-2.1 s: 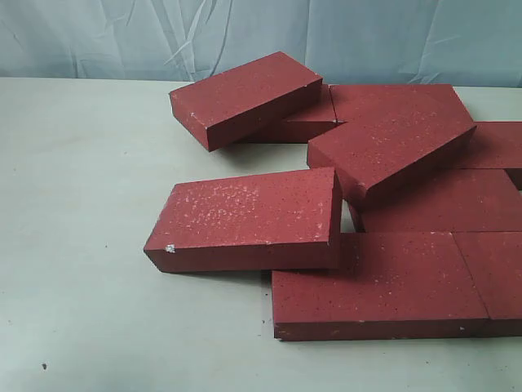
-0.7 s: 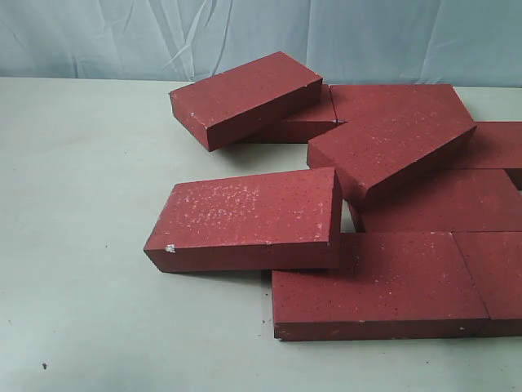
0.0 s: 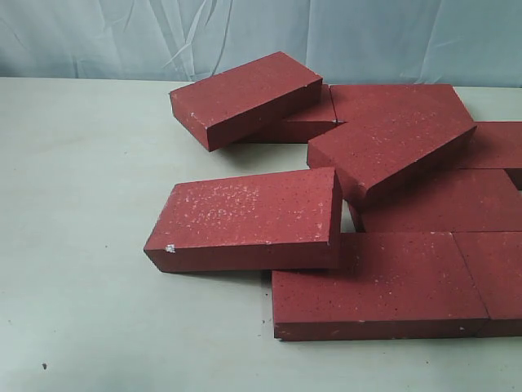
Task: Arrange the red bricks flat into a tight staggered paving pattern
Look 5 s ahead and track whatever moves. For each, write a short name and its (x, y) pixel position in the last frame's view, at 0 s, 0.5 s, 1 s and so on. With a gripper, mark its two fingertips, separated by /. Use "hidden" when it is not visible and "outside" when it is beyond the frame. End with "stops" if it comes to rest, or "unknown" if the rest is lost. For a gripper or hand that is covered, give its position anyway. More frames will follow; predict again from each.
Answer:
red brick with white chip: (247, 220) (247, 220) (247, 220) (247, 220) (247, 220) (236, 218) (183, 208) (144, 201) (144, 201) (144, 201) (148, 196)
robot's right gripper: outside outside outside (509, 134)/(509, 134) (370, 215)/(370, 215) (338, 236)/(338, 236) (263, 223)/(263, 223) (233, 200)/(233, 200) (173, 244)/(173, 244) (86, 186)/(86, 186) (118, 236)/(118, 236)

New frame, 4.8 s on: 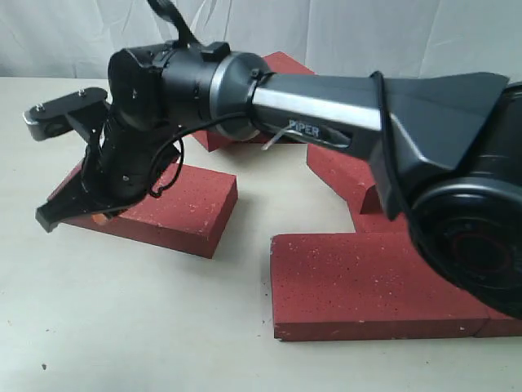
red brick with white chip: (144, 201) (155, 190) (160, 185) (167, 182) (183, 175) (218, 165) (241, 156) (249, 157) stops
robot's right gripper: (97, 217)/(97, 217) (156, 226)/(156, 226) (175, 195)/(175, 195) (149, 191)/(149, 191) (180, 190)/(180, 190) (218, 179)/(218, 179) (240, 167)/(240, 167) (223, 188)/(223, 188) (230, 225)/(230, 225) (235, 224)/(235, 224) (252, 171)/(252, 171)

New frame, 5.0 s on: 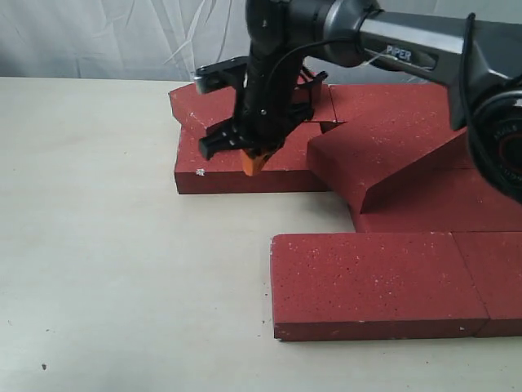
red brick: (391, 150) (401, 153) (422, 157) (449, 162) (468, 166) (475, 170) (480, 171) stops
robot's right gripper: (252, 171)/(252, 171) (321, 125)/(321, 125) (371, 127)/(371, 127) (366, 120)/(366, 120) (429, 132)/(429, 132) (349, 117)/(349, 117) (340, 111)/(340, 111) (294, 125)/(294, 125) (287, 127)/(287, 127) (289, 120)/(289, 120) (287, 111)/(287, 111)

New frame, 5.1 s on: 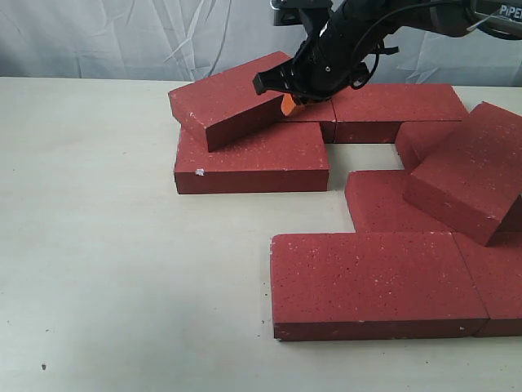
red brick with white chip: (252, 157) (252, 157) (252, 157) (252, 157) (266, 156) (297, 156) (322, 156) (337, 156) stops
red brick: (246, 100) (246, 100) (246, 100) (246, 100) (247, 99) (251, 97) (258, 96) stops
robot's left gripper: outside outside (14, 154)/(14, 154) (118, 155)/(118, 155) (190, 167)/(191, 167) (219, 161)/(220, 161) (243, 164)/(243, 164) (264, 161)/(264, 161) (253, 164)/(253, 164) (241, 163)/(241, 163) (241, 163)/(241, 163)
robot's right gripper: (287, 111)/(287, 111) (287, 112)/(287, 112) (287, 112)/(287, 112) (287, 112)/(287, 112) (290, 116)/(290, 116) (308, 101)/(308, 101) (308, 102)/(308, 102) (309, 102)/(309, 102) (308, 102)/(308, 102) (311, 120)/(311, 120) (320, 146)/(320, 146)

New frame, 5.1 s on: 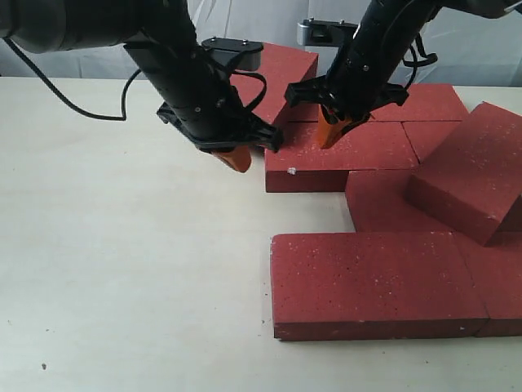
red brick: (480, 171) (480, 171) (480, 171) (480, 171) (480, 171) (477, 173) (471, 171) (461, 152) (425, 128) (331, 128) (214, 167)
robot's left gripper: (248, 168)/(248, 168) (279, 173)/(280, 173) (310, 183)/(310, 183) (378, 186)/(378, 186) (409, 204)/(409, 204) (413, 215)/(413, 215) (410, 209)/(410, 209) (392, 180)/(392, 181) (339, 151)/(340, 151) (232, 125)/(233, 125) (126, 147)/(126, 147)
robot's right gripper: (320, 146)/(320, 146) (338, 118)/(338, 118) (439, 91)/(439, 91) outside outside outside (520, 127)/(520, 127) outside (508, 82)/(508, 82) (411, 110)/(411, 110) (306, 149)/(306, 149)

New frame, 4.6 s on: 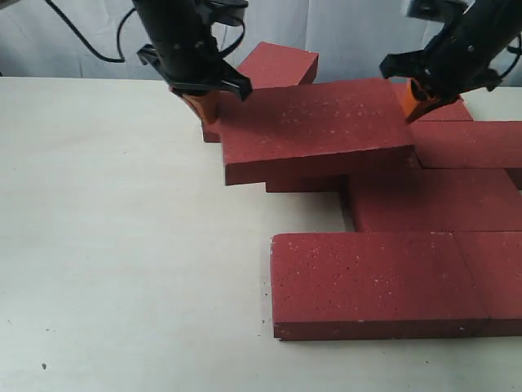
red brick: (314, 131) (199, 172) (139, 200) (128, 214) (131, 213) (151, 209) (165, 207) (175, 207) (179, 207) stops
robot's left gripper: (217, 121)/(218, 121) (112, 155)/(112, 155) (51, 188)/(51, 188) (24, 211)/(25, 211) (39, 228)/(39, 228) (73, 204)/(73, 204) (87, 188)/(88, 188) (98, 184)/(98, 184) (99, 181)/(100, 181) (64, 167)/(65, 167) (67, 176)/(67, 176)
robot's right gripper: (396, 121)/(396, 121) (290, 154)/(290, 154) (216, 206)/(216, 206) (250, 192)/(250, 192) (326, 127)/(326, 127) (339, 125)/(339, 125) (339, 126)/(339, 126) (337, 123)/(337, 123) (337, 123)/(337, 123) (309, 171)/(309, 171) (251, 248)/(251, 248)

